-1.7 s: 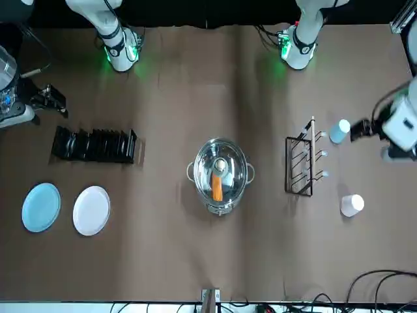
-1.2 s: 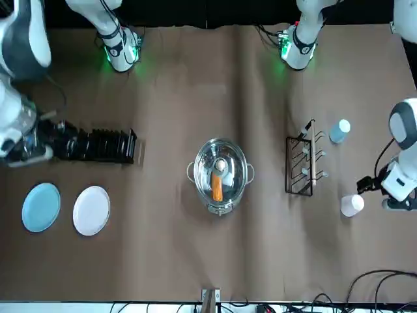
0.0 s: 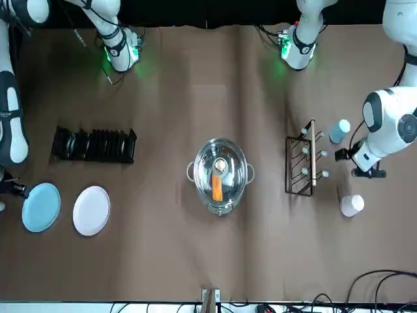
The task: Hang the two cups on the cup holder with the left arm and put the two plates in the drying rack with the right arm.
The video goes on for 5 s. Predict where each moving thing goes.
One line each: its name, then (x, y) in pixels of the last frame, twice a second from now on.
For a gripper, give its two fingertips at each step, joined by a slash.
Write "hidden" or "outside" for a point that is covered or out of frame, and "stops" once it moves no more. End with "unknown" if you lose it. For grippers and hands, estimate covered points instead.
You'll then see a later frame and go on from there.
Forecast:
light blue plate: (41, 207) (41, 207) (41, 207) (47, 207) (49, 202) (43, 185) (46, 168) (50, 151) (54, 139) (60, 141) (63, 142)
light blue cup: (339, 131) (339, 131) (339, 131) (339, 132) (340, 133) (340, 135) (339, 143) (338, 151) (335, 157) (329, 154) (326, 154)
left gripper: (27, 197)/(26, 189) (32, 198)/(33, 192) (32, 198)/(34, 195) (34, 200)/(36, 197) (30, 197)/(32, 194) (22, 182)/(23, 178) (32, 167)/(33, 163) (41, 151)/(42, 148) (50, 140)/(51, 137) (57, 142)/(58, 139) (60, 144)/(61, 141)
right gripper: (336, 161)/(336, 152) (331, 140)/(331, 132) (332, 136)/(332, 128) (332, 132)/(331, 125) (332, 130)/(331, 123) (333, 133)/(333, 126) (333, 144)/(331, 137) (332, 156)/(330, 149) (330, 164)/(327, 157) (324, 164)/(322, 156) (321, 164)/(318, 156)

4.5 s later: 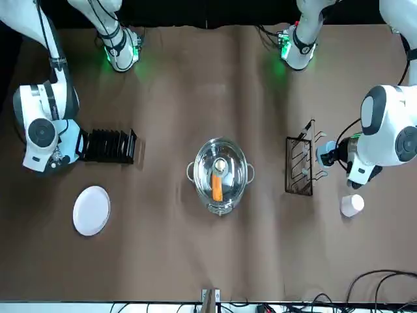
white plate: (91, 211) (91, 211) (91, 211) (91, 211) (91, 211) (91, 211) (91, 211) (91, 211) (87, 206) (75, 186) (62, 166)
light blue cup: (328, 154) (326, 154) (324, 154) (323, 157) stops
white cup: (352, 205) (352, 205) (352, 205) (352, 205) (352, 205) (352, 205) (352, 205) (352, 206) (352, 204) (345, 195) (338, 187)
left gripper: (57, 142)/(59, 140) (60, 144)/(62, 142) (62, 145)/(63, 143) (64, 152)/(64, 147) (69, 169)/(68, 163) (74, 192)/(75, 186) (78, 209)/(80, 204) (78, 208)/(80, 205) (74, 203)/(76, 200) (65, 185)/(66, 182) (56, 167)/(56, 164)
right gripper: (324, 164)/(321, 156) (320, 164)/(318, 156) (318, 165)/(315, 157) (316, 167)/(314, 159) (324, 173)/(322, 164) (340, 180)/(339, 172) (350, 193)/(348, 186) (347, 207)/(344, 199) (346, 205)/(344, 197) (340, 199)/(337, 192) (334, 193)/(331, 186)

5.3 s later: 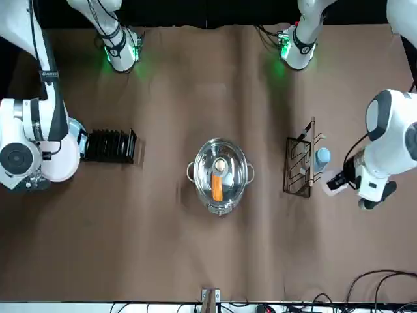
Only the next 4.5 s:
white plate: (55, 155) (62, 150) (68, 144) (74, 140) (78, 142) stops
white cup: (334, 182) (331, 180) (327, 177) (323, 176) (319, 180) stops
left gripper: (51, 157)/(51, 154) (56, 153)/(57, 149) (62, 148)/(63, 145) (67, 145)/(69, 142) (72, 147)/(73, 144) (73, 151)/(73, 145) (79, 157)/(77, 149) (82, 153)/(79, 145) (76, 137)/(74, 130) (70, 123)/(68, 116)
right gripper: (330, 190)/(327, 183) (326, 188)/(323, 181) (322, 186)/(320, 179) (322, 185)/(319, 178) (334, 189)/(332, 181) (341, 177)/(339, 167) (350, 155)/(349, 144) (356, 136)/(354, 124) stops

